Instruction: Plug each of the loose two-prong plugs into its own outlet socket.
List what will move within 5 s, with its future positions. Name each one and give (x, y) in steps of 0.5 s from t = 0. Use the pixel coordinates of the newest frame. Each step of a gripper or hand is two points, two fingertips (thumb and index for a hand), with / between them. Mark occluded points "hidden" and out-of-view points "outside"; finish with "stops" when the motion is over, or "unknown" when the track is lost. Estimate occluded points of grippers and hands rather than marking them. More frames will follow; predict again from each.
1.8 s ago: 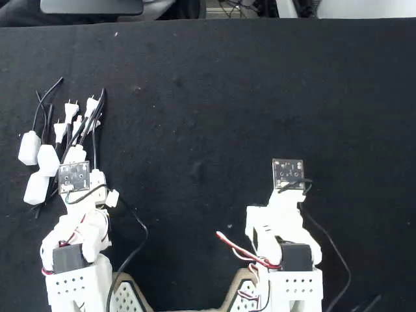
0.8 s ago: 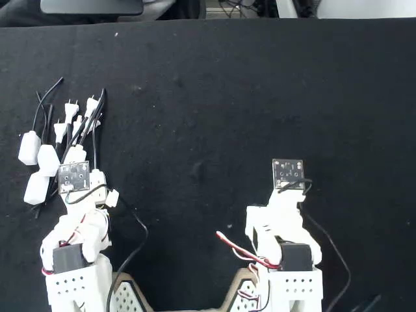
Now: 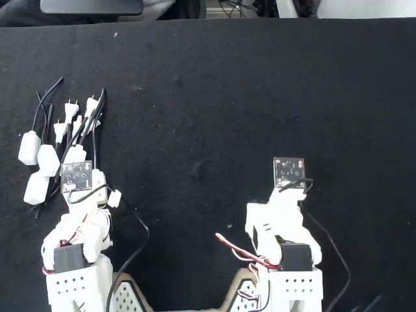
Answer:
white outlet socket with black cord: (47, 155) (47, 155) (47, 155) (47, 155) (47, 155) (47, 155) (47, 154) (43, 154) (37, 154) (25, 143) (127, 153)
white outlet socket with black cord: (38, 181) (38, 181) (38, 181) (38, 181) (38, 181) (38, 181) (36, 181) hidden hidden (12, 181) (12, 181)
left gripper: (77, 189)/(88, 188) (63, 172)/(89, 168) (17, 148)/(49, 136) (26, 155)/(56, 144) (35, 161)/(62, 153) (43, 167)/(68, 161) (39, 166)/(62, 160) (33, 166)/(54, 161) (27, 166)/(47, 163) (16, 151)/(39, 150) (114, 162)/(134, 168)
right gripper: (268, 196)/(276, 196) (254, 172)/(262, 170) (276, 144)/(283, 142) (242, 155)/(249, 151) (208, 165)/(216, 160) (181, 173)/(189, 167) (181, 173)/(189, 167) (181, 173)/(189, 167) (181, 173)/(189, 167) (181, 173)/(189, 167) (235, 144)/(251, 143)

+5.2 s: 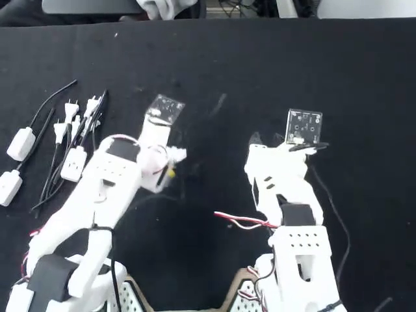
white outlet socket with black cord: (168, 157) (164, 173) (176, 179) (187, 183) (197, 186) (204, 188) (204, 188) (204, 188) (199, 190) (194, 193) (197, 187)
left gripper: (153, 166)/(172, 175) (120, 147)/(144, 150) (148, 179)/(164, 184) (163, 186)/(178, 192) (178, 193)/(192, 199) (171, 168)/(188, 173) (177, 148)/(197, 151) (184, 142)/(201, 144) (166, 153)/(186, 146) (142, 168)/(166, 149) (162, 169)/(186, 159)
right gripper: (256, 132)/(276, 133) (256, 132)/(276, 133) (262, 132)/(282, 134) (275, 131)/(294, 134) (287, 129)/(307, 134) (295, 129)/(314, 135) (295, 129)/(314, 135) (295, 129)/(314, 135) (294, 129)/(313, 134) (293, 129)/(312, 134) (301, 128)/(320, 134)

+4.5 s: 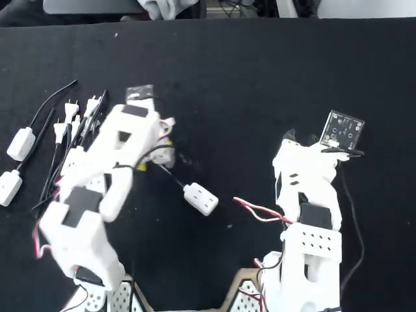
white outlet socket with black cord: (194, 193) (197, 187) (200, 181) (203, 176) stops
left gripper: (142, 168)/(166, 149) (162, 169)/(186, 159) (183, 169)/(205, 168) (185, 163)/(206, 170) (109, 147)/(133, 149) (44, 175)/(66, 170) (46, 169)/(69, 164) (54, 154)/(76, 152) (52, 135)/(74, 132) (51, 123)/(73, 118) (57, 125)/(77, 120)
right gripper: (293, 129)/(312, 134) (301, 128)/(320, 134) (309, 127)/(328, 133) (314, 126)/(334, 133) (304, 126)/(324, 132) (277, 127)/(297, 131) (276, 128)/(296, 131) (260, 130)/(281, 131) (231, 136)/(252, 136) (224, 142)/(244, 138) (224, 142)/(244, 138)

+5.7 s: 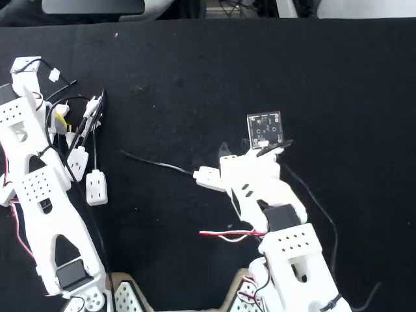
white outlet socket with black cord: (79, 157) (79, 157) (79, 157) (79, 157) (79, 157) (79, 157) (81, 158) (82, 157) (83, 156) (74, 153) (64, 152)
white outlet socket with black cord: (96, 180) (96, 180) (96, 180) (96, 180) (96, 180) (96, 180) (96, 180) (96, 180) hidden hidden (55, 181)
white two-prong plug with black cord: (60, 118) (60, 118) (61, 118) (61, 118) (62, 118) (62, 120) (54, 135) (95, 135) (147, 137) (144, 139) (135, 135)
white two-prong plug with black cord: (52, 139) (52, 139) (52, 139) (53, 139) (53, 139) (53, 142) (46, 155) (47, 156) hidden (129, 158) (111, 160)
white two-prong plug with black cord: (70, 146) (70, 146) (70, 146) (70, 146) (70, 146) (69, 149) (65, 164) (63, 165) (61, 165) (61, 165) hidden
left gripper: (47, 133)/(67, 128) (49, 133)/(67, 127) (50, 132)/(66, 127) (50, 132)/(66, 126) (48, 133)/(66, 128) (51, 136)/(66, 130) (33, 157)/(59, 138) (79, 147)/(95, 142) (135, 159)/(149, 163) (113, 173)/(127, 176) (69, 169)/(85, 169)
right gripper: (224, 142)/(244, 138) (224, 142)/(244, 138) (224, 142)/(244, 138) (224, 142)/(244, 138) (224, 142)/(244, 138) (224, 142)/(244, 138) (224, 142)/(244, 138) (230, 142)/(251, 139) (240, 138)/(261, 136) stops

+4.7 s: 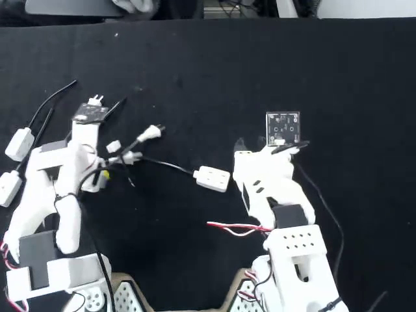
white two-prong plug with black cord: (141, 138) (131, 133) (131, 133) (131, 133) (129, 125) (127, 117) (126, 112) hidden (240, 197) (249, 204) (248, 202)
white two-prong plug with black cord: (116, 161) (107, 159) (107, 159) (107, 159) (107, 159) (107, 159) (107, 159) hidden (107, 159) stops
left gripper: (92, 174)/(107, 177) (53, 165)/(70, 163) (114, 125)/(132, 128) (129, 121)/(148, 123) (129, 114)/(145, 117) (128, 108)/(141, 110) (145, 114)/(157, 116) (196, 146)/(208, 150) (244, 170)/(258, 176) (218, 164)/(236, 170) (160, 161)/(179, 163)
right gripper: (240, 138)/(261, 136) (235, 138)/(256, 136) (233, 139)/(254, 137) (233, 139)/(254, 137) (233, 139)/(254, 137) (233, 139)/(254, 137) (255, 143)/(276, 143) (313, 160)/(332, 165) (343, 190)/(359, 198) (335, 191)/(351, 198) (318, 189)/(336, 195)
human hand: outside outside (47, 3)/(30, 17) (10, 2)/(1, 11) outside outside outside outside outside outside outside

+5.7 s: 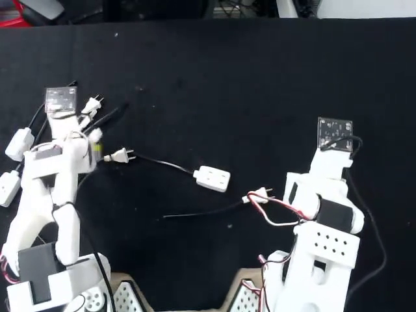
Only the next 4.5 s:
white two-prong plug with black cord: (247, 199) (247, 199) (247, 199) (247, 199) (247, 199) (247, 192) (247, 180) (250, 181) (268, 179) hidden
white two-prong plug with black cord: (107, 159) (105, 155) (94, 137) stops
left gripper: (79, 156)/(99, 153) (105, 156)/(122, 160) (87, 138)/(103, 137) (100, 145)/(119, 142) (111, 155)/(129, 150) stops
right gripper: (296, 187)/(315, 190) (276, 189)/(296, 189) (269, 192)/(289, 191) (252, 198)/(271, 194) (249, 196)/(268, 197) (250, 185)/(263, 192) (253, 170)/(262, 178) (257, 171)/(264, 179) (269, 161)/(279, 164) (279, 137)/(289, 135)

